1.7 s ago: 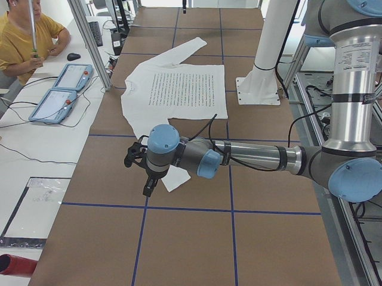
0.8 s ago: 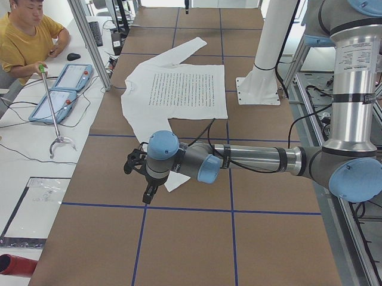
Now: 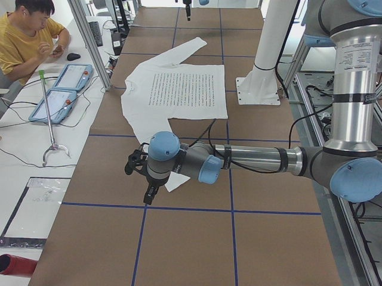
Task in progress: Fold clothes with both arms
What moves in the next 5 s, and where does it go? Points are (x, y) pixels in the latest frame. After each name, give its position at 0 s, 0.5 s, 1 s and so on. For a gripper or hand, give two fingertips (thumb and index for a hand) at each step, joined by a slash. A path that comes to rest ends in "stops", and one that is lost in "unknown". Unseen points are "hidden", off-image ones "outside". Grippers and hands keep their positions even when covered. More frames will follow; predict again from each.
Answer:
hand on the left: (46, 45)/(51, 46) (51, 43)/(55, 42) (50, 34)/(54, 30) (39, 16)/(42, 8) outside outside outside outside outside outside outside
hand on the right: (56, 48)/(53, 53) (55, 46)/(55, 54) (52, 38)/(53, 43) (44, 21)/(45, 13) outside outside outside outside outside outside outside
robot's right gripper: (190, 23)/(189, 19) (193, 32)/(194, 28) (197, 37)/(199, 34) (198, 39)/(200, 36) (197, 40)/(199, 38) (196, 37)/(196, 37) (186, 36)/(186, 35) (161, 51)/(161, 51) (154, 81)/(154, 81) (154, 91)/(160, 90) (153, 85)/(163, 85)

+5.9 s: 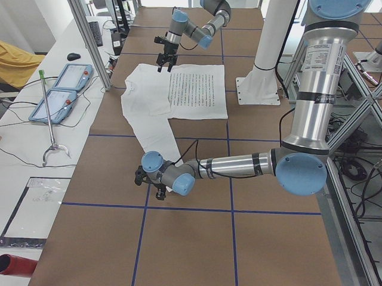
white long-sleeved printed shirt: (168, 104) (168, 104) (168, 104) (168, 102) (169, 99) (170, 95) (172, 94) (173, 93) stops
robot's left gripper: (165, 195)/(168, 182) (169, 194)/(171, 182) (171, 190)/(172, 186) (172, 175)/(172, 175) (164, 140)/(164, 140) (162, 81)/(162, 80) (159, 53)/(159, 53) (167, 53)/(167, 51) (172, 58)/(171, 46) (175, 69)/(175, 57) (173, 74)/(173, 62)
robot's right gripper: (159, 72)/(168, 72) (159, 72)/(168, 72) (159, 72)/(168, 72) (162, 67)/(170, 67) (161, 50)/(169, 51) (163, 35)/(170, 35) (166, 30)/(172, 30) (169, 29)/(175, 27) (177, 36)/(183, 35) (201, 59)/(207, 56) (220, 67)/(226, 63)

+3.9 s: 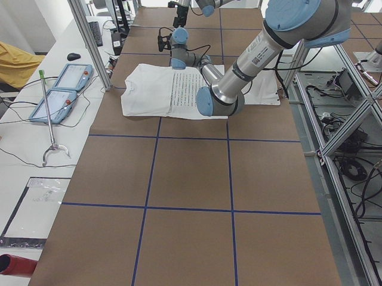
robot's left gripper: (171, 56)/(170, 44) (176, 68)/(175, 56) (173, 74)/(173, 61) (172, 74)/(173, 62) (172, 75)/(172, 62) (173, 76)/(173, 64) (173, 77)/(173, 65) (173, 77)/(173, 65) (175, 83)/(175, 71) (199, 101)/(197, 90) (219, 114)/(215, 105)
robot's right gripper: (175, 33)/(180, 32) (197, 56)/(203, 54) (219, 66)/(225, 62) (221, 68)/(227, 64) (219, 67)/(225, 63) (220, 67)/(225, 63) (220, 68)/(225, 64) (222, 67)/(223, 66) (221, 64)/(222, 64) stops

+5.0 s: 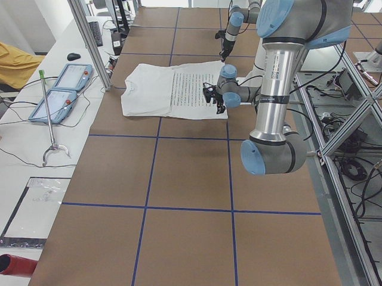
white long-sleeved printed shirt: (175, 91) (175, 91) (175, 91) (177, 90) (187, 87) (180, 88) (173, 88) (168, 89) (163, 90) stops
robot's left gripper: (220, 115)/(216, 106) (226, 120)/(223, 113) (227, 118)/(227, 117) (233, 108)/(233, 108) (241, 95)/(241, 95) (212, 83)/(212, 83) (173, 90)/(173, 90) (150, 99)/(150, 99) (142, 110)/(142, 109) (141, 112)/(141, 112) (140, 115)/(141, 111)
robot's right gripper: (223, 62)/(223, 62) (223, 62)/(223, 62) (223, 62)/(223, 62) (227, 62)/(227, 62) (234, 53)/(234, 53) (216, 50)/(216, 50) (188, 49)/(188, 49) (164, 56)/(164, 56) (155, 61)/(155, 60) (153, 62)/(153, 62) (151, 62)/(152, 62)

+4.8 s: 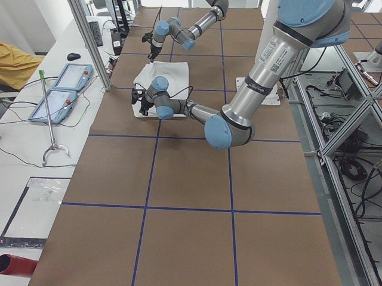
white long-sleeved printed shirt: (161, 91) (161, 91) (161, 91) (161, 91) (161, 91) (166, 87) (173, 82) (182, 78) (197, 74) (208, 72) (210, 72)
robot's left gripper: (141, 112)/(141, 112) (141, 117)/(141, 112) (141, 118)/(142, 112) (141, 118)/(142, 111) (141, 118)/(142, 111) (141, 118)/(142, 111) (141, 114)/(142, 107) (153, 106)/(154, 98) (173, 98)/(173, 88) (192, 99)/(189, 91) (206, 100)/(202, 93)
robot's right gripper: (152, 62)/(152, 62) (149, 62)/(152, 59) (162, 62)/(168, 59) (177, 61)/(184, 59) (183, 65)/(189, 63) (186, 66)/(187, 65) (191, 60)/(191, 60) (213, 58)/(214, 58) (233, 59)/(233, 59) (245, 57)/(246, 56) (230, 55)/(236, 51)

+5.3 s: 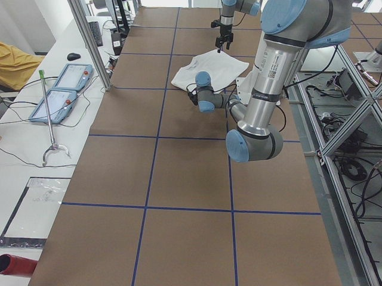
white long-sleeved printed shirt: (211, 72) (211, 72) (208, 74) (199, 81) (192, 84) (186, 88) stops
hand on the right: outside outside outside outside outside outside outside outside (19, 44)/(16, 50) (13, 45)/(12, 52) (9, 46)/(8, 53)
robot's left gripper: (209, 103)/(205, 96) (209, 103)/(206, 98) (203, 100)/(203, 100) (173, 102)/(173, 102) (144, 102)/(144, 101) (141, 100)/(140, 94) (145, 98)/(144, 92) (146, 100)/(145, 93) stops
robot's right gripper: (220, 53)/(228, 50) (218, 54)/(227, 50) (218, 54)/(227, 50) (219, 54)/(227, 51) (216, 54)/(224, 52) (210, 61)/(218, 58) (210, 68)/(218, 65) (213, 72)/(220, 68) (214, 74)/(221, 70) stops

